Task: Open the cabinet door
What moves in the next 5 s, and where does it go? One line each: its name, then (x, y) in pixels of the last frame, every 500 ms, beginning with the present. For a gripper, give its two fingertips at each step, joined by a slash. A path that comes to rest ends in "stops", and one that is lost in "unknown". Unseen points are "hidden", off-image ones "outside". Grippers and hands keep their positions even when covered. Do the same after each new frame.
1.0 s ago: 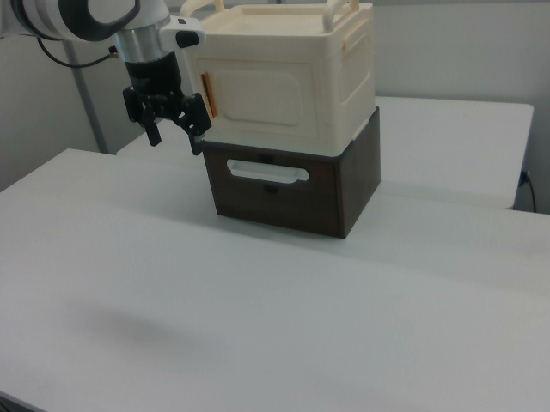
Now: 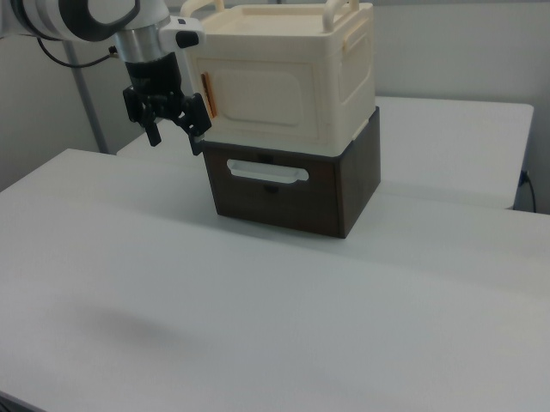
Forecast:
gripper: (198, 153)/(159, 145) (198, 153)/(158, 147) (206, 131)/(164, 129) (202, 108)/(175, 109) (200, 100)/(176, 101) (207, 101)/(185, 100) (213, 103)/(193, 101) (217, 97)/(199, 95) (212, 96)/(207, 96) stops

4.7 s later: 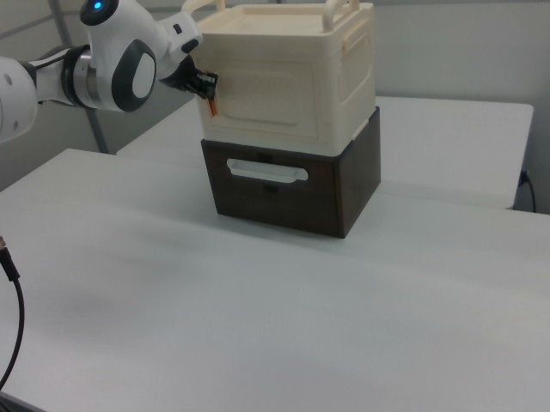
cream cabinet door with orange handle: (258, 97) (258, 97) (258, 98) (258, 101) (258, 103) (263, 109) (270, 115) (276, 120) (282, 126) stops
gripper: (212, 96)/(207, 95) (212, 97)/(207, 96) (212, 99)/(206, 98) (210, 101)/(204, 100) (217, 108)/(201, 106) (226, 121)/(200, 120) (250, 144)/(211, 145) (271, 161)/(225, 161) (276, 165)/(228, 162) (235, 157)/(192, 149) (191, 152)/(150, 146)

